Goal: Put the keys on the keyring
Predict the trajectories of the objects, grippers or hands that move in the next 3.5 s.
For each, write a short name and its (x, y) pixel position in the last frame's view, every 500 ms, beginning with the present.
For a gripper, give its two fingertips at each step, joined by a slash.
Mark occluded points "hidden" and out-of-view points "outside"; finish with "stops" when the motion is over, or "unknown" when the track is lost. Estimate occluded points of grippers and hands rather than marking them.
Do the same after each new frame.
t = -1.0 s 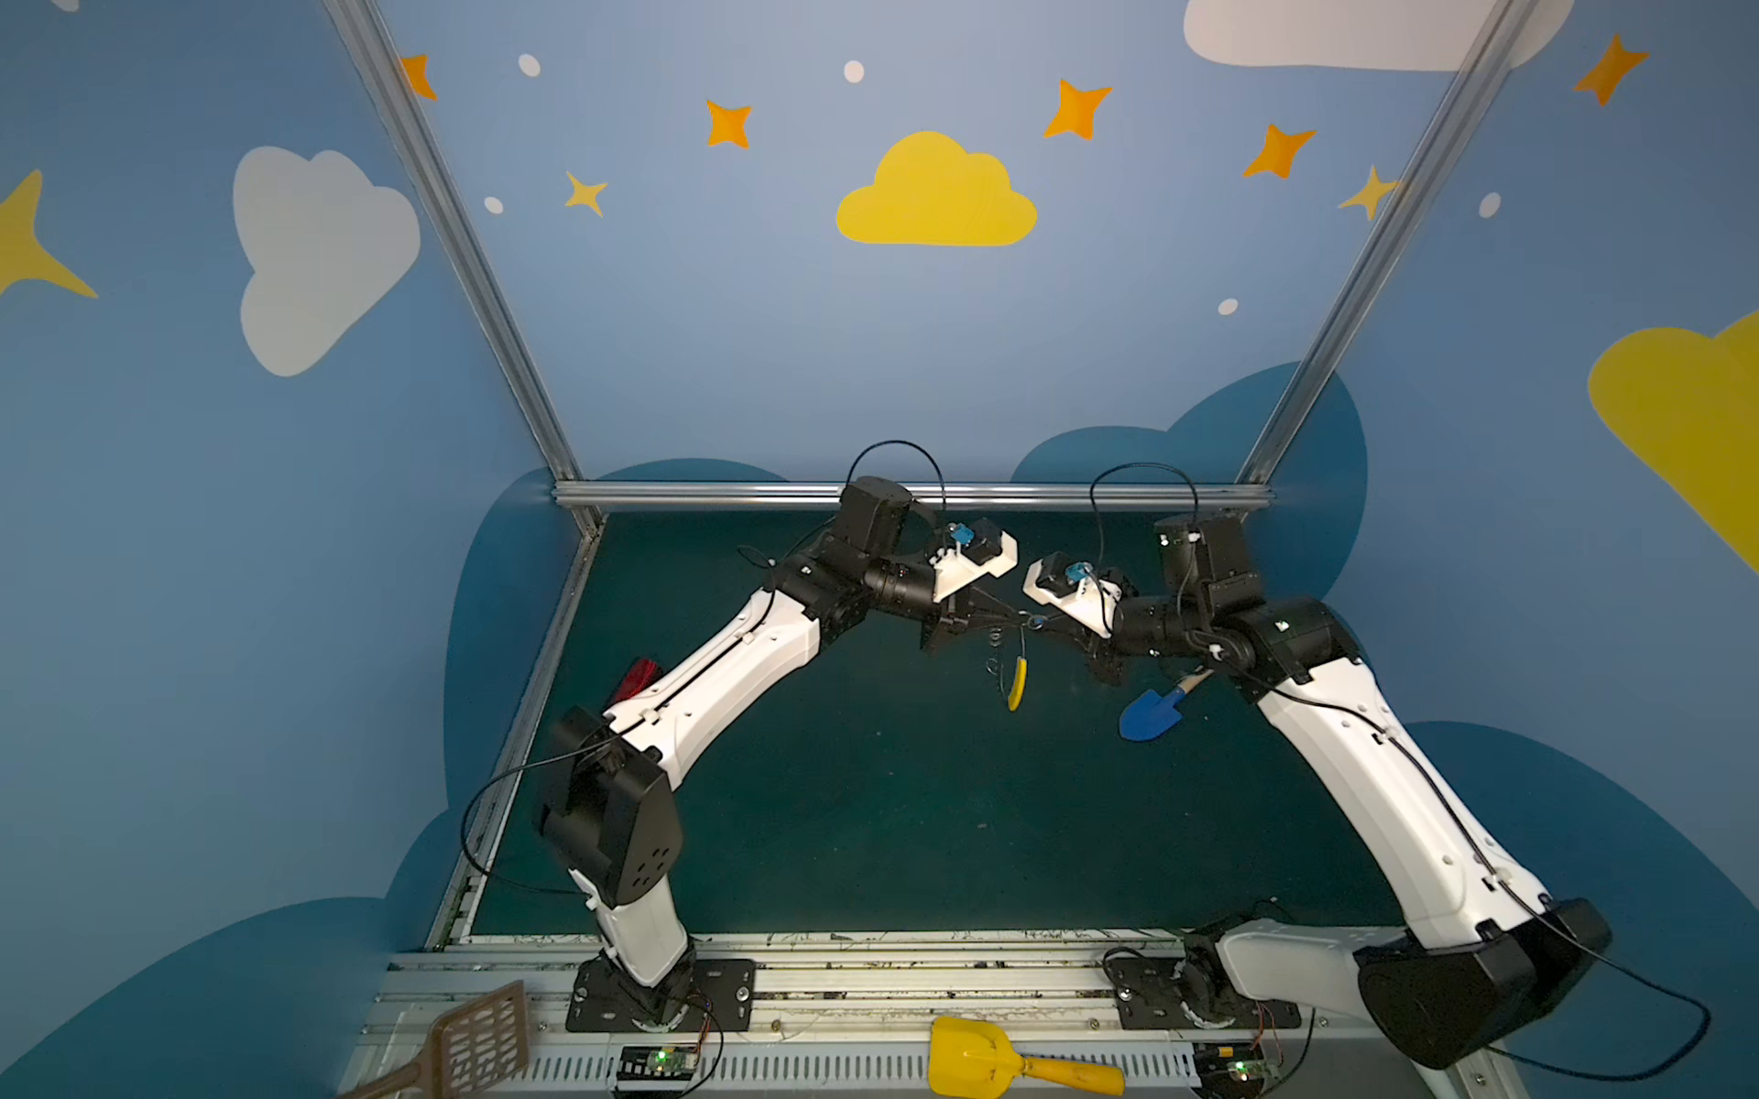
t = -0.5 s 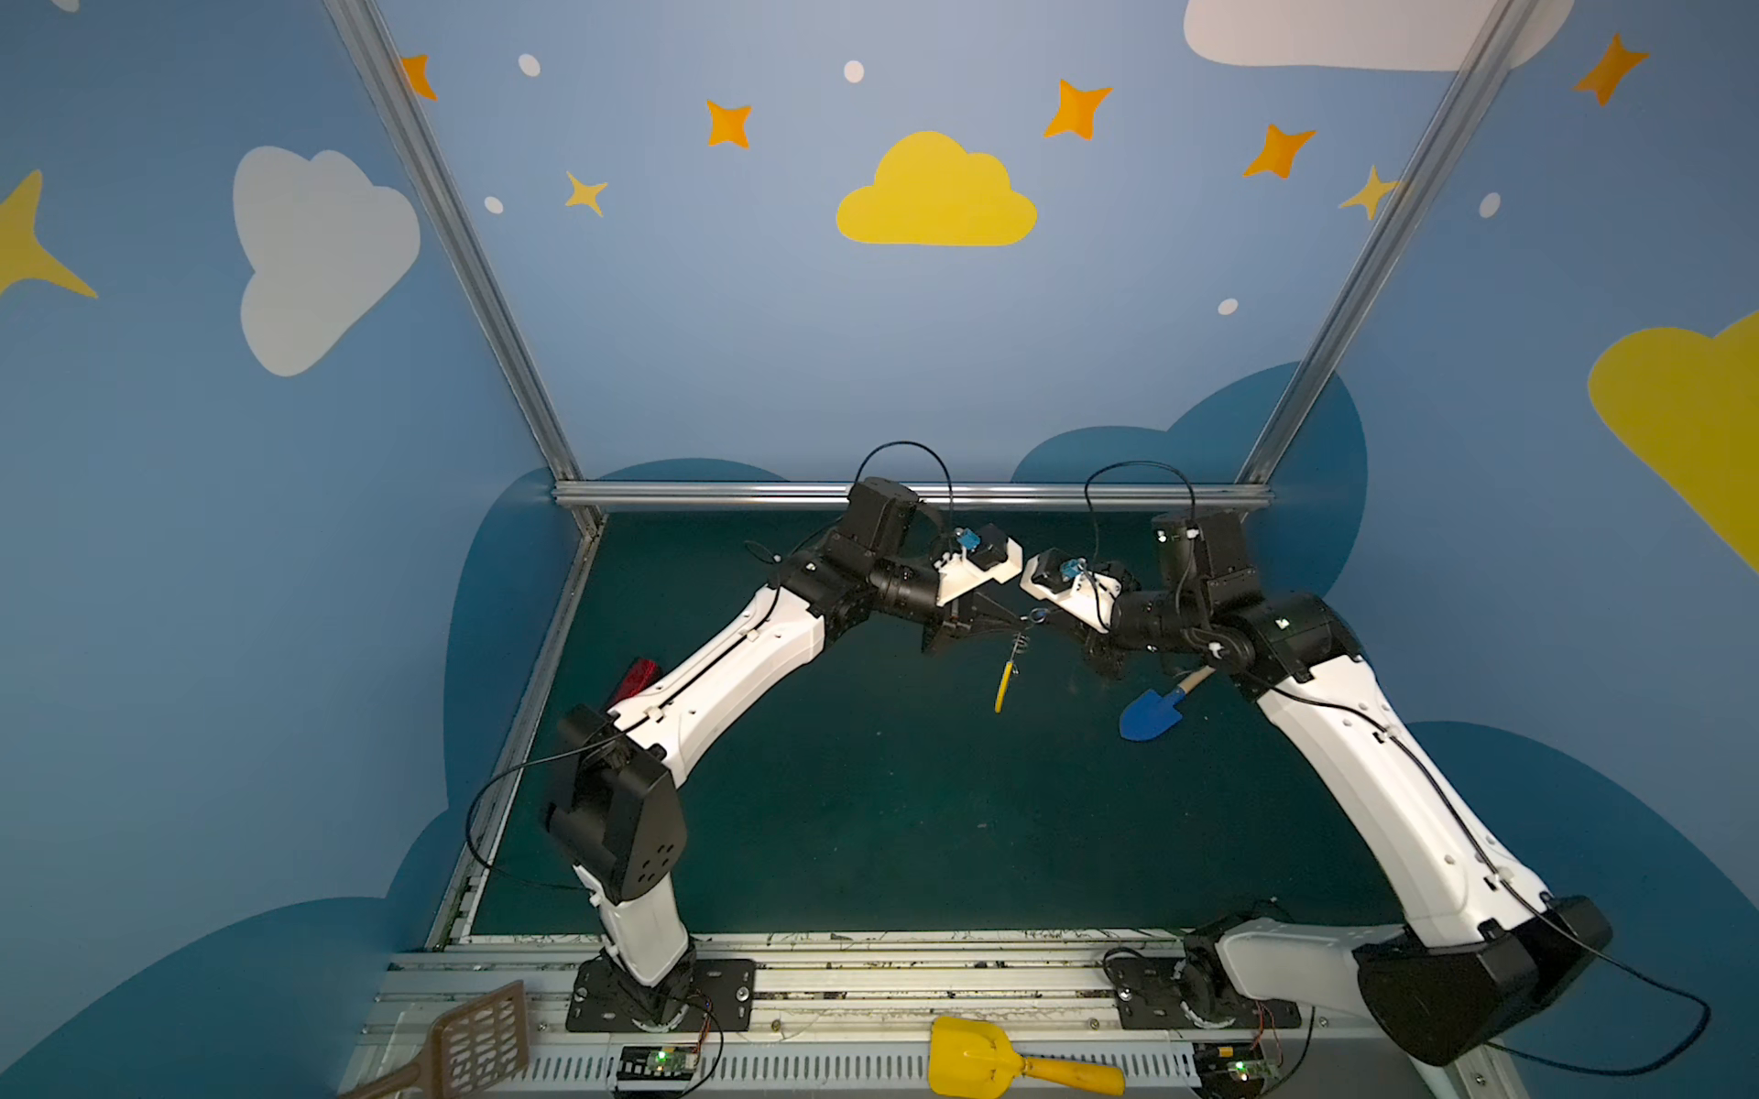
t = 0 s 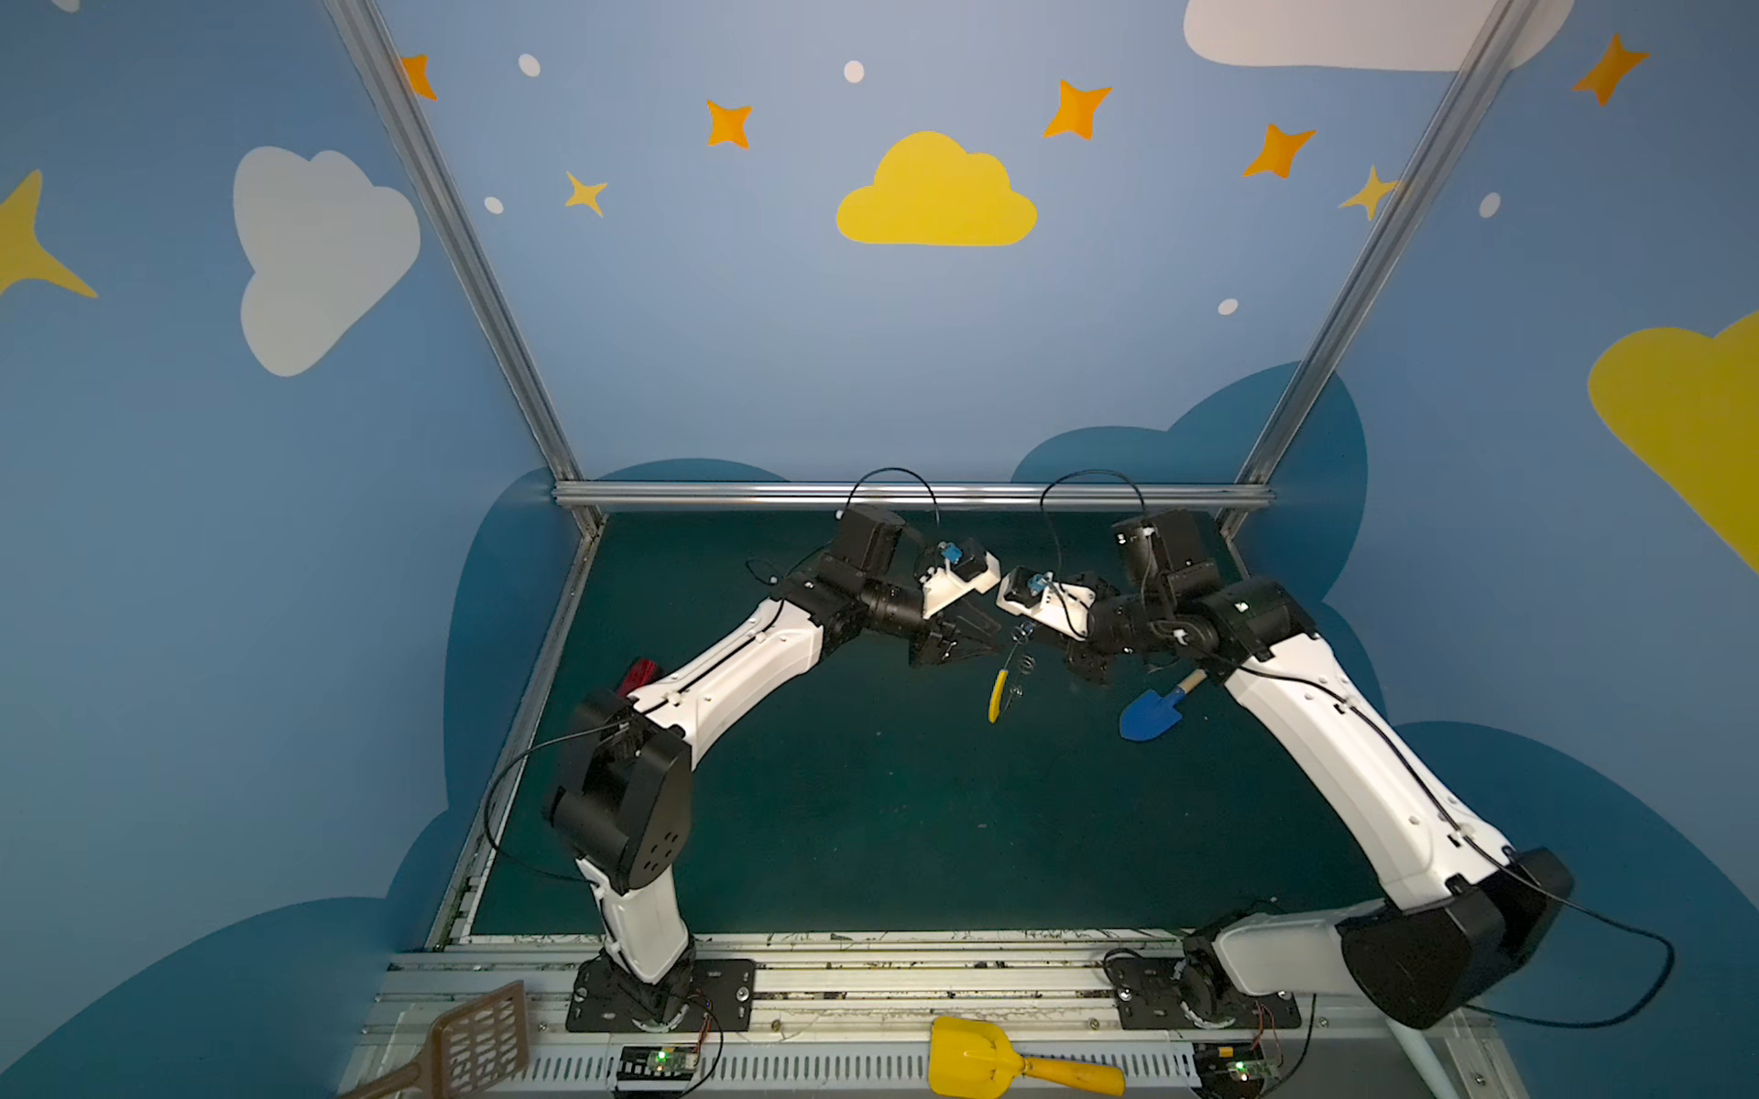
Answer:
large keyring with yellow sleeve: (1003, 681) (925, 676) (847, 670) (881, 714) (901, 725) stops
key with blue tag: (1031, 629) (944, 632) (858, 635) (940, 703) (976, 730) stops
left gripper: (1011, 632)/(1009, 640) (910, 607)/(903, 628) (808, 582)/(797, 615) (826, 605)/(815, 627) (848, 612)/(834, 631) (819, 634)/(810, 656) (778, 660)/(775, 687) (737, 687)/(739, 717)
right gripper: (1031, 626)/(1031, 635) (944, 628)/(944, 637) (858, 629)/(858, 640) (938, 700)/(938, 711) (971, 723)/(971, 734) (1009, 714)/(1011, 732) (1052, 699)/(1055, 726) (1094, 684)/(1099, 720)

